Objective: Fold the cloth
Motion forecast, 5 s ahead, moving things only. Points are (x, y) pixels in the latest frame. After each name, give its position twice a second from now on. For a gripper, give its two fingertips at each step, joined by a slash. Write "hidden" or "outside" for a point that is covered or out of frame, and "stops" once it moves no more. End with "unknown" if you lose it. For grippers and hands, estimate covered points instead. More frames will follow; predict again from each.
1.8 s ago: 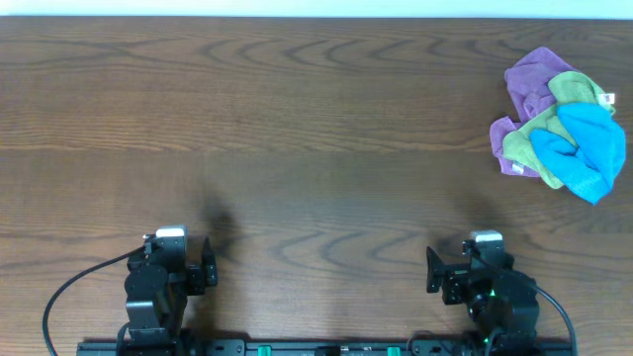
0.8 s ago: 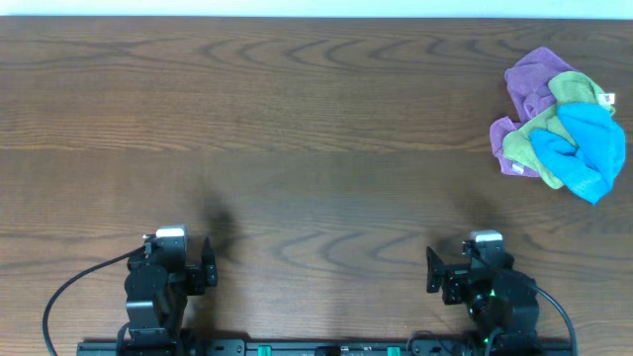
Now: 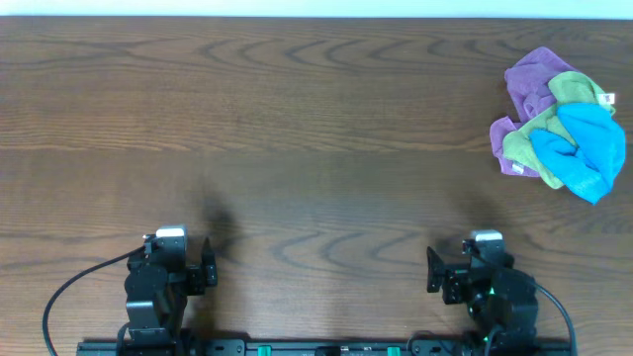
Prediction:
blue cloth: (585, 150) (585, 150) (585, 150) (585, 150) (585, 150) (585, 150) (584, 150) (571, 146) (490, 142) (345, 178) (347, 178)
robot's right gripper: (429, 249)/(478, 245) (460, 215)/(518, 215) (460, 185)/(518, 185) (452, 158)/(507, 159) (484, 146)/(540, 157) (551, 136)/(604, 157) (581, 142)/outside (586, 154)/(586, 154) (482, 118)/(482, 118) (293, 221)/(315, 197) (300, 206)/(325, 185)

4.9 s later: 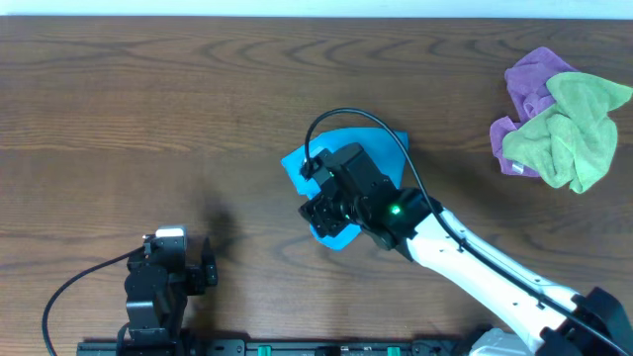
blue cloth: (347, 178) (347, 178) (341, 175) (328, 170) (293, 152) (265, 137) (265, 137) (265, 138) (266, 138) (278, 144) (316, 156)
robot's right gripper: (301, 211)/(326, 189) (291, 195)/(313, 177) (295, 176)/(296, 174) (273, 135)/(273, 135) (232, 129)/(260, 110) (306, 118)/(341, 113) (323, 120)/(350, 123) (324, 123)/(345, 127) (323, 129)/(343, 133) (328, 144)/(328, 144) (376, 144)/(385, 145)

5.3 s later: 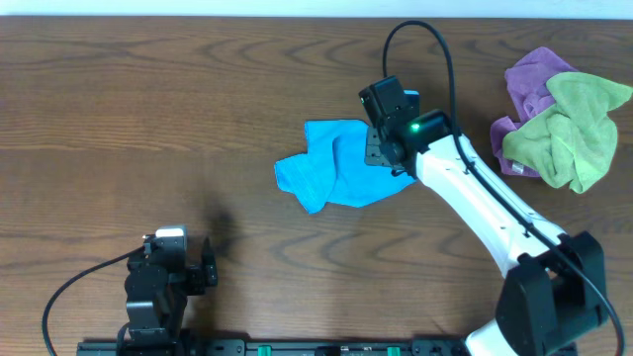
blue cloth: (344, 164) (344, 164) (339, 169) (326, 166) (308, 148) (305, 136) (305, 136) (305, 136) (305, 136) (300, 146) (288, 165)
robot's right gripper: (376, 148)/(402, 150) (324, 172)/(352, 169) (322, 184)/(323, 184) (282, 161)/(282, 161) (274, 105)/(275, 104) (276, 115)/(307, 108) (270, 152)/(294, 138) (278, 159)/(299, 144) (285, 167)/(299, 157) (272, 171)/(272, 171) (303, 144)/(323, 137)

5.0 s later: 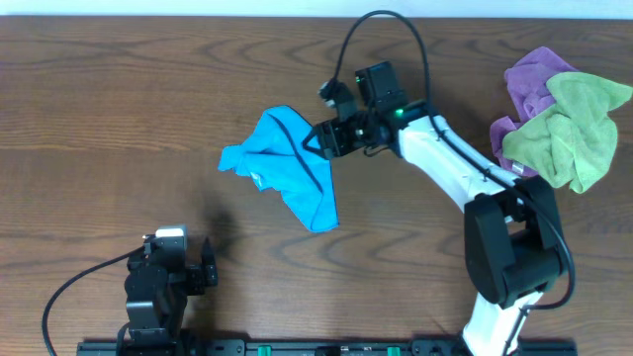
blue cloth: (288, 165) (288, 165) (288, 165) (288, 165) (288, 165) (288, 165) (288, 165) (288, 165) (287, 166) (281, 169) (276, 173)
robot's left gripper: (158, 241)/(206, 240) (158, 241)/(206, 240) (159, 241)/(206, 240) (175, 235)/(220, 233) (226, 222)/(258, 210) (241, 204)/(265, 185) (250, 190)/(275, 174) (250, 191)/(274, 178) (255, 186)/(275, 176) (263, 190)/(263, 190) (239, 223)/(240, 223)
robot's right gripper: (303, 144)/(323, 137) (268, 201)/(284, 185) (264, 201)/(280, 185) (297, 153)/(325, 135) (340, 152)/(368, 141) (345, 167)/(372, 157) (344, 168)/(373, 158) (345, 170)/(374, 161) (344, 171)/(373, 162) (343, 174)/(371, 165) (329, 199)/(356, 194)

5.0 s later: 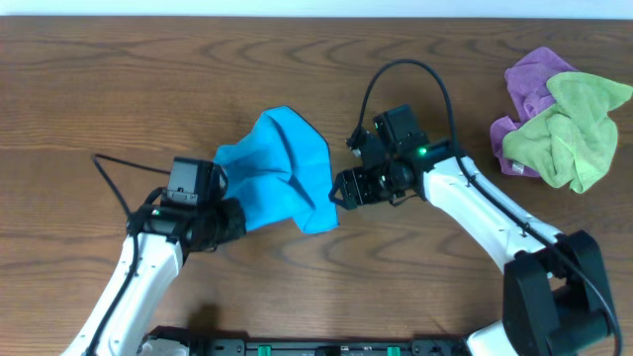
blue cloth: (276, 173) (264, 180) (260, 185) (260, 185) (261, 185) (261, 185) (266, 165) (300, 106) (309, 87) (297, 105) (288, 172)
robot's left gripper: (239, 223)/(240, 223) (220, 247)/(221, 247) (217, 251)/(218, 251) (219, 250)/(220, 250) (221, 250)/(222, 250) (222, 249)/(222, 248) (228, 221)/(228, 220) (240, 121)/(240, 121) (243, 82)/(244, 82) (231, 104)/(232, 104) (217, 158)/(218, 158)
robot's right gripper: (329, 199)/(356, 194) (316, 219)/(343, 219) (321, 225)/(350, 224) (320, 222)/(350, 221) (320, 216)/(351, 216) (313, 222)/(324, 222) (309, 184)/(309, 184) (342, 66)/(342, 66) (356, 52)/(356, 52) (352, 99)/(352, 99) (340, 170)/(340, 170)

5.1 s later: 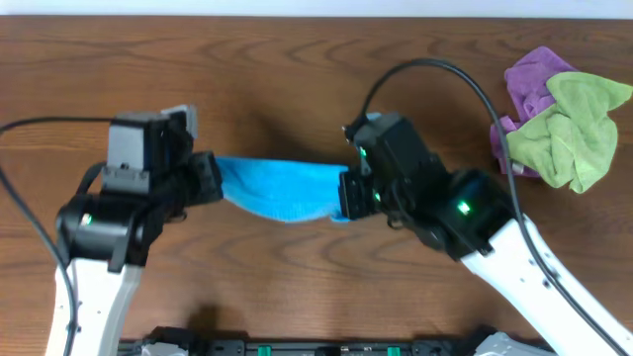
blue cloth: (287, 188) (288, 193) (291, 172) (291, 127) (298, 115) (298, 115) (298, 115) (298, 115) (300, 119) (306, 127) (311, 133)
robot's left gripper: (214, 170)/(215, 170) (217, 179)/(218, 178) (228, 135)/(229, 135) (230, 78)/(241, 75) (209, 91)/(248, 79) (234, 114)/(269, 104) (246, 125)/(280, 117) (245, 131)/(279, 123) (245, 136)/(278, 128) (244, 138)/(278, 129) (249, 139)/(283, 131)
robot's right gripper: (344, 185)/(344, 185) (349, 190)/(349, 190) (345, 150)/(345, 150) (336, 73)/(348, 73) (333, 103)/(360, 99) (332, 122)/(358, 117) (336, 129)/(356, 126) (333, 134)/(353, 131) (338, 137)/(344, 136) (349, 153)/(349, 153) (354, 170)/(366, 171)

